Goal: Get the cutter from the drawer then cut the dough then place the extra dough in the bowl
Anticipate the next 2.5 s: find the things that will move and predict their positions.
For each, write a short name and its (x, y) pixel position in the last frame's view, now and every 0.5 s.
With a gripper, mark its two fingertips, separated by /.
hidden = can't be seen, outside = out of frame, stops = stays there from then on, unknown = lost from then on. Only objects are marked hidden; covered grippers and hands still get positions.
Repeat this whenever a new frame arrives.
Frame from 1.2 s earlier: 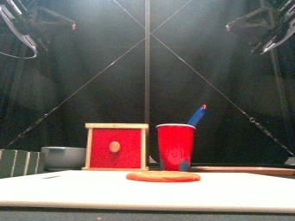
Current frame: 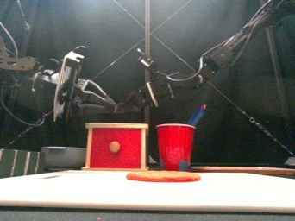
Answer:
left gripper: (116, 106)/(113, 111) (119, 119)/(113, 130) (122, 132)/(112, 149) (125, 139)/(114, 155) (125, 142)/(115, 155) (123, 144)/(114, 155)
right gripper: (115, 109)/(116, 112) (113, 116)/(115, 118) (111, 123)/(113, 124) stops

